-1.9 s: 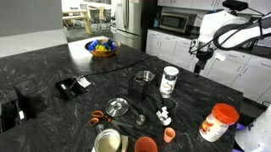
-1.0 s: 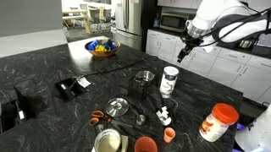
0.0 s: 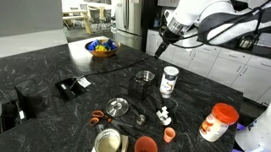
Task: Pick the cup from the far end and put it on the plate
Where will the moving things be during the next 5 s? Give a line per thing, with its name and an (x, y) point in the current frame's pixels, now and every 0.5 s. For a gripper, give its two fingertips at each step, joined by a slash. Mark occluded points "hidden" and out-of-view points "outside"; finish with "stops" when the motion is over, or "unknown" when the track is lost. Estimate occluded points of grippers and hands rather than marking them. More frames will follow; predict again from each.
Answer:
gripper: (162, 48)/(156, 57) (159, 52)/(152, 61) (146, 73)/(139, 85) (145, 76)/(137, 89) (149, 79)/(138, 90) (159, 94)/(143, 102) (159, 97)/(142, 104) (154, 107)/(137, 114) (154, 114)/(138, 121) (153, 117)/(137, 124) (151, 117)/(136, 124)

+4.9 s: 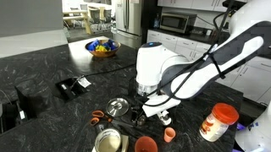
metal measuring cup with handle: (138, 117) (138, 117) (138, 117) (138, 117) (138, 119) (136, 108) (133, 88) (135, 83) (136, 79) (136, 69) (137, 59)
gripper: (152, 117)/(136, 124) (148, 115)/(134, 122) (145, 117)/(135, 122) (142, 118)/(135, 121) (142, 122)/(133, 125) (139, 111)/(128, 112) (135, 92)/(125, 89) (137, 89)/(128, 85) (137, 89)/(127, 85) (142, 73)/(131, 67) (139, 61)/(130, 56)

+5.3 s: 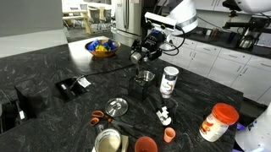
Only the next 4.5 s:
metal measuring cup with handle: (136, 60) (139, 68) (139, 69) (139, 71) (138, 73) (136, 78) (133, 85) stops
gripper: (139, 64)/(131, 60) (143, 72)/(135, 68) (142, 73)/(135, 68) (141, 75)/(134, 71) (140, 77)/(133, 72) (141, 78)/(133, 73) (145, 79)/(132, 70) (145, 78)/(132, 69) stops

